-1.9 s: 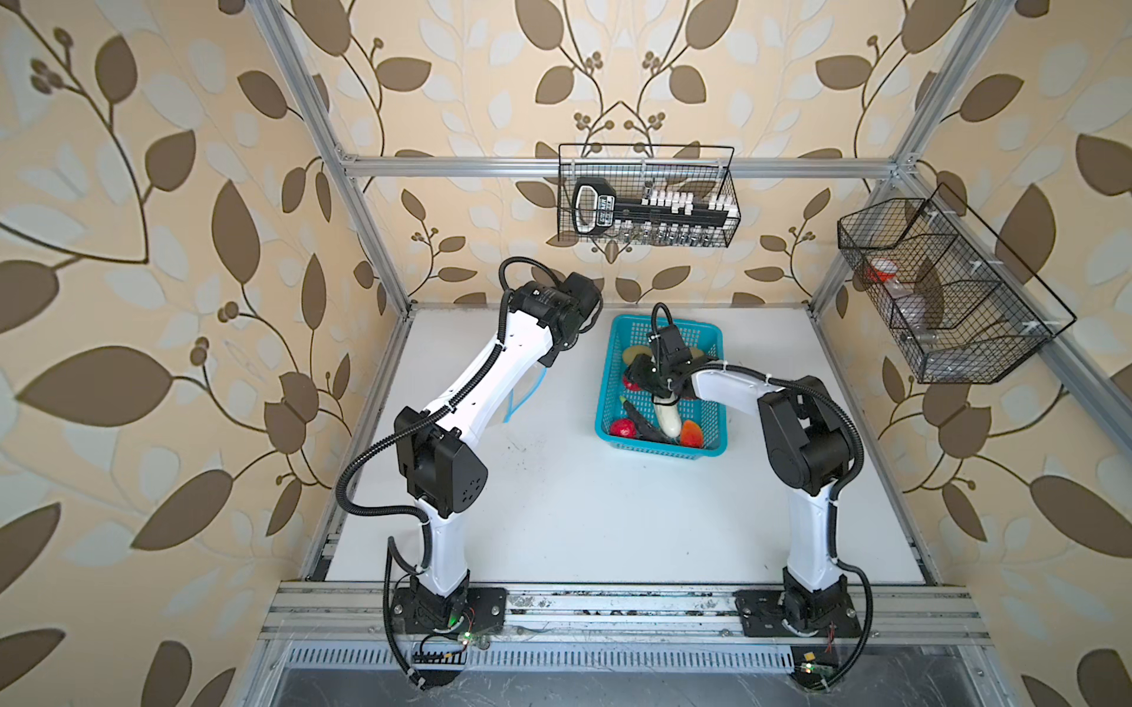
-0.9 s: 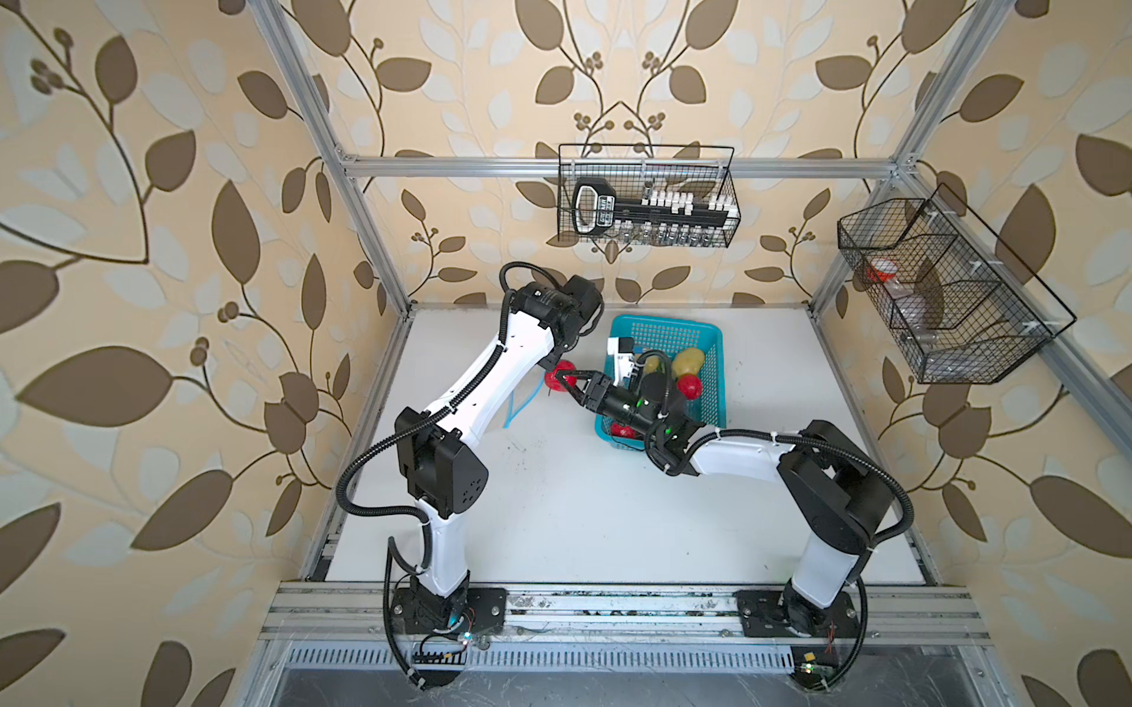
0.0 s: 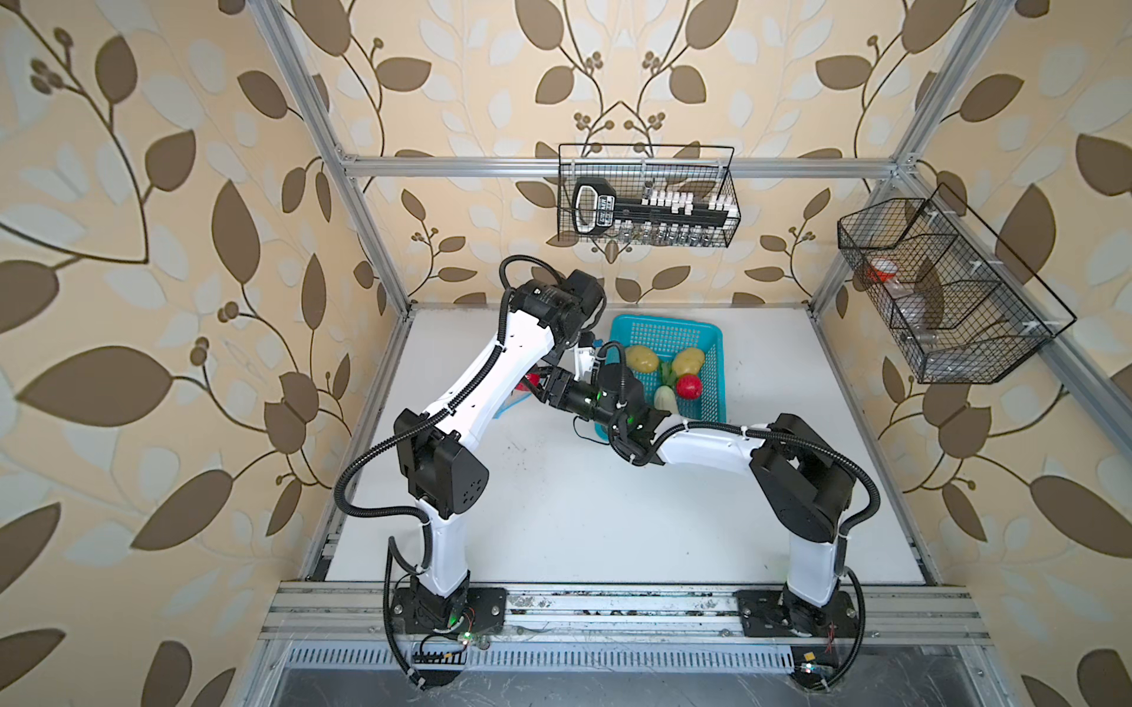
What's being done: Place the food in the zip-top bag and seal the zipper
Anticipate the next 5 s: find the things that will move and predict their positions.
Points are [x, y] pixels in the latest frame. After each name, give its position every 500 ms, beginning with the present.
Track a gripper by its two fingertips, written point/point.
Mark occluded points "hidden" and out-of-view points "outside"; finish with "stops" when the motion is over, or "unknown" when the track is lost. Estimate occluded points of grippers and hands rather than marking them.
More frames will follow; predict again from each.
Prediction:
clear zip-top bag with blue zipper: [508, 384] [515, 391] [516, 392] [520, 396] [520, 396] [520, 396] [521, 397] [527, 403] stops
red toy fruit: [534, 380] [540, 382] [524, 387] [513, 396] [513, 396] hidden hidden hidden hidden hidden hidden
robot's left gripper: [525, 342]/[525, 342] [530, 344]/[531, 344] [532, 345]/[533, 346] [531, 349]/[531, 350] [530, 350]/[530, 350] [526, 345]/[526, 345] [529, 348]/[529, 348] [536, 353]/[536, 353] [535, 356]/[536, 356] stops
robot's right gripper: [520, 371]/[531, 377] [530, 375]/[553, 383] [542, 372]/[560, 377] [623, 352]/[651, 361] [660, 392]/[691, 399] [649, 390]/[677, 394] [653, 395]/[675, 397] [653, 398]/[673, 400] [653, 393]/[668, 395] [655, 373]/[670, 378] [654, 368]/[666, 374]

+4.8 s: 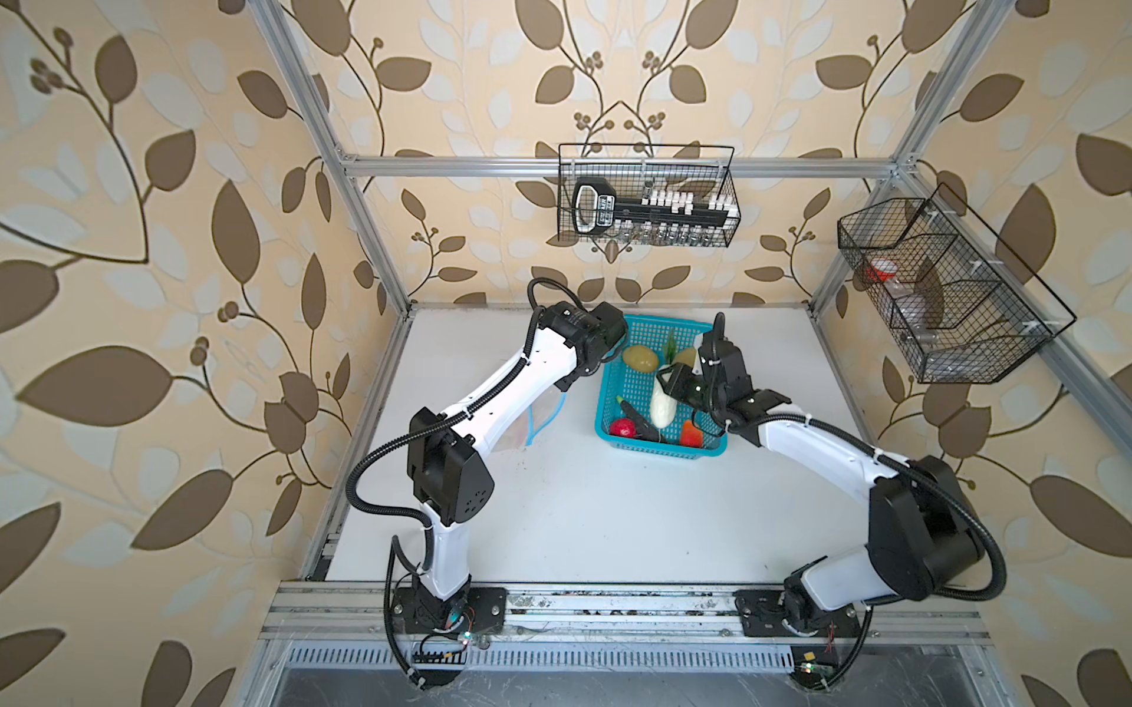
white radish with green leaves: [663, 389] [654, 368] [643, 354] [626, 346] [596, 342] [577, 340] [562, 345] [550, 373] [541, 376] [547, 392] [527, 401]
robot's left gripper: [533, 363]/[533, 364] [537, 363]/[537, 363] [539, 358]/[540, 358] [535, 356]/[536, 356] [536, 360]/[536, 360] [535, 355]/[536, 355] stops
robot's right gripper: [659, 375]/[672, 382] [647, 363]/[657, 369] [649, 344]/[654, 349] [629, 341]/[634, 345] [602, 335]/[607, 336] [582, 335]/[586, 333] [565, 343]/[570, 340] [541, 385]/[552, 382] [533, 344]/[548, 345] [535, 372]/[549, 373] [536, 375]/[562, 377]

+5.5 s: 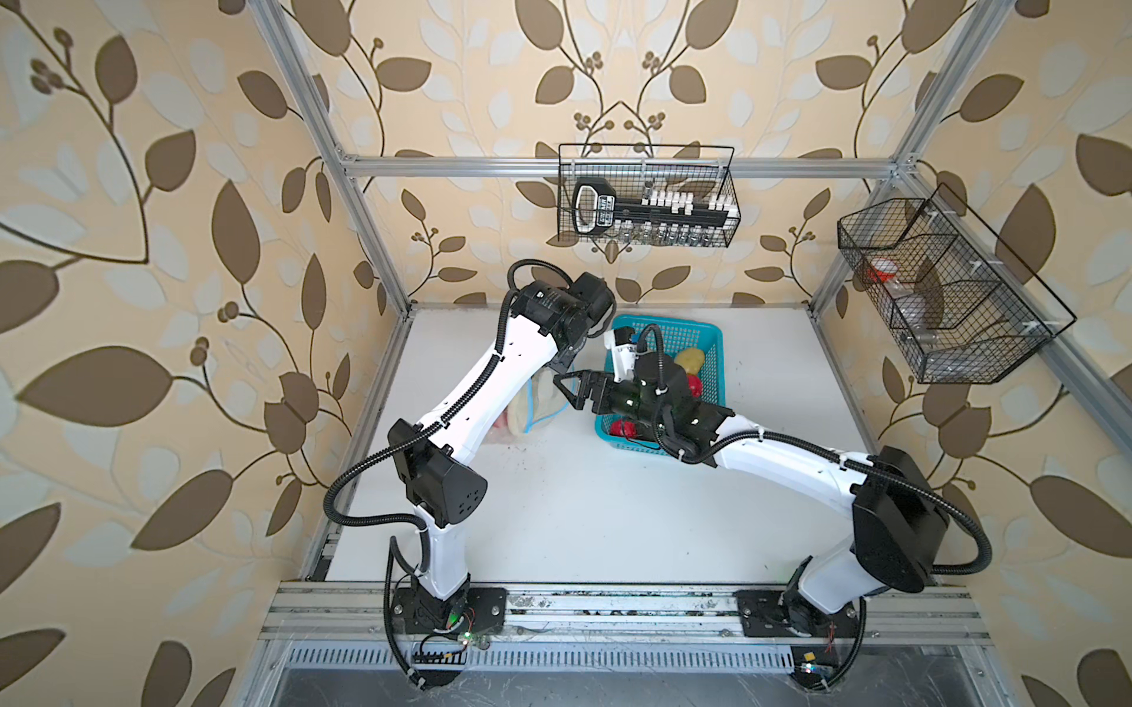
robot's right gripper: [555, 379]/[586, 381] [603, 381]/[639, 392] [623, 371]/[665, 384] [635, 360]/[671, 378] [627, 362]/[661, 381] [631, 353]/[660, 375] [631, 347]/[655, 369] [631, 344]/[652, 366] [629, 343]/[648, 365] stops

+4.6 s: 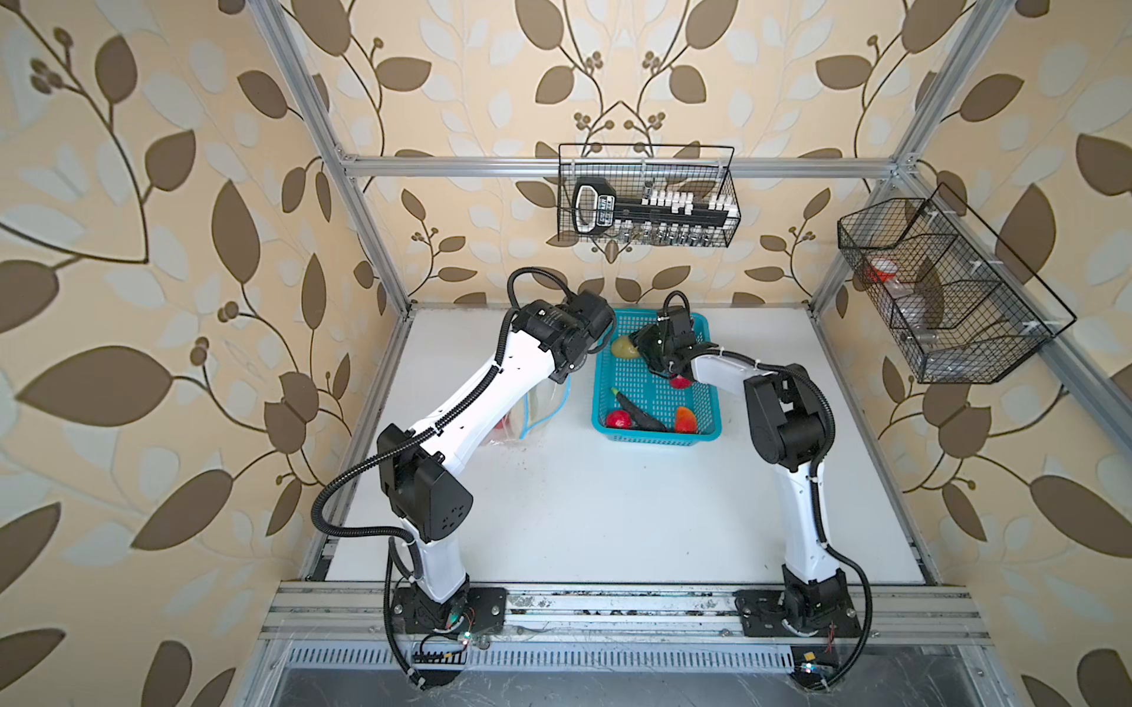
robot's right gripper: [631, 337]/[642, 351] [628, 345]/[644, 364] [621, 345]/[649, 353] [619, 338]/[647, 330] [612, 360]/[641, 344] [615, 365]/[641, 350] [615, 365]/[634, 353] [623, 365]/[645, 362] [636, 354]/[655, 362] [633, 348]/[650, 359] [622, 362]/[639, 372]

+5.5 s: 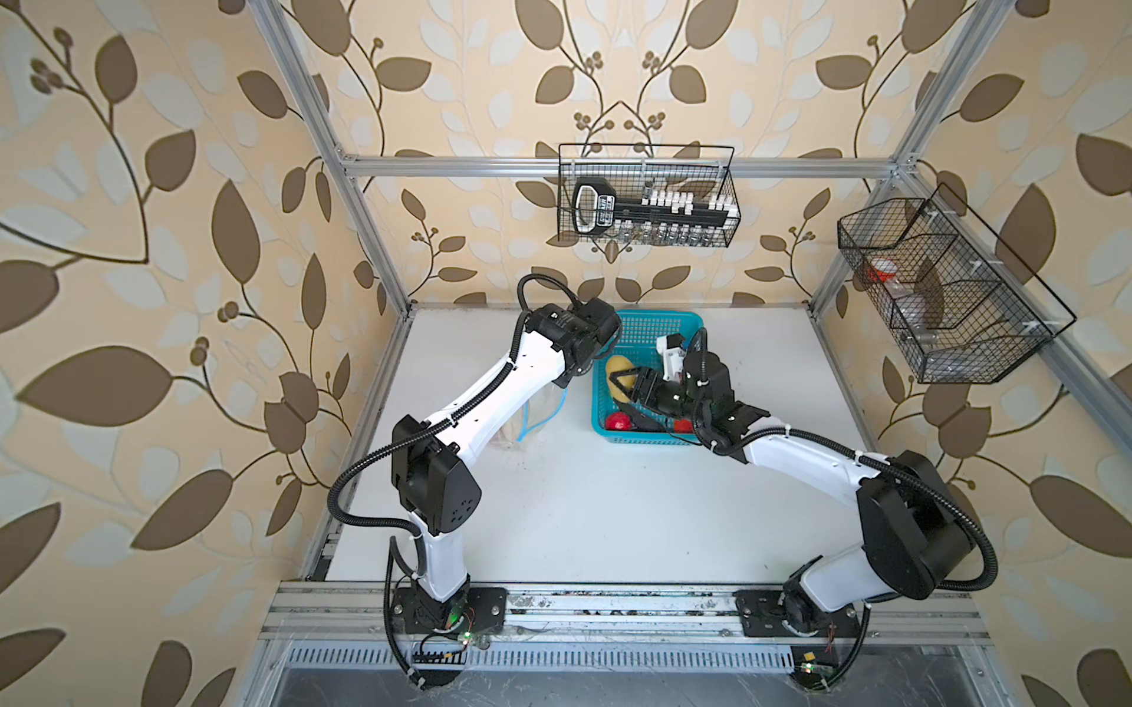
tan potato: [621, 378] [596, 391] [568, 398] [553, 399] [539, 410] [532, 418] stops
robot's right gripper: [612, 377]/[628, 386] [587, 389]/[602, 396] [556, 393]/[571, 400] [543, 391]/[557, 401] [537, 379]/[559, 397] [538, 383]/[562, 400] [546, 395]/[573, 407] [559, 395]/[587, 404] [584, 398]/[621, 406] [623, 369]/[668, 381] [645, 370]/[691, 379]

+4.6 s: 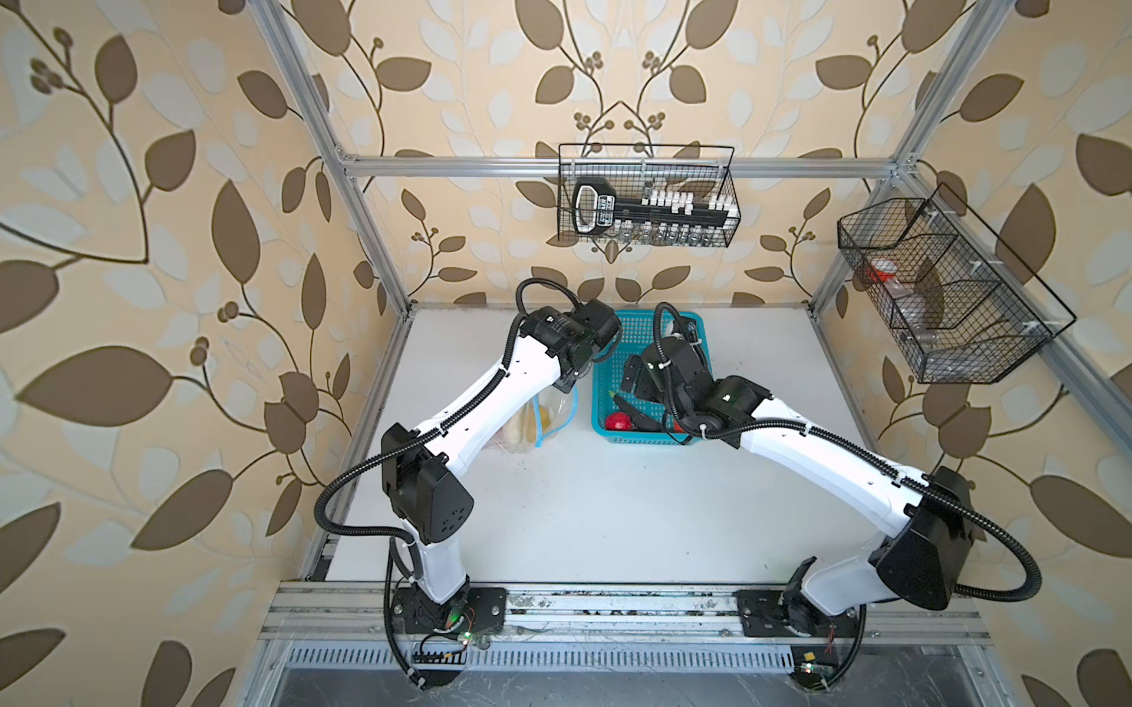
robot's right gripper: [627, 366]/[673, 377] [647, 370]/[692, 377] [646, 369]/[684, 371] [658, 372]/[693, 376] [657, 372]/[689, 376] [662, 375]/[689, 379] [662, 374]/[682, 378] [661, 371]/[681, 377] [658, 369]/[676, 376] [660, 377]/[677, 386] [648, 370]/[663, 380]

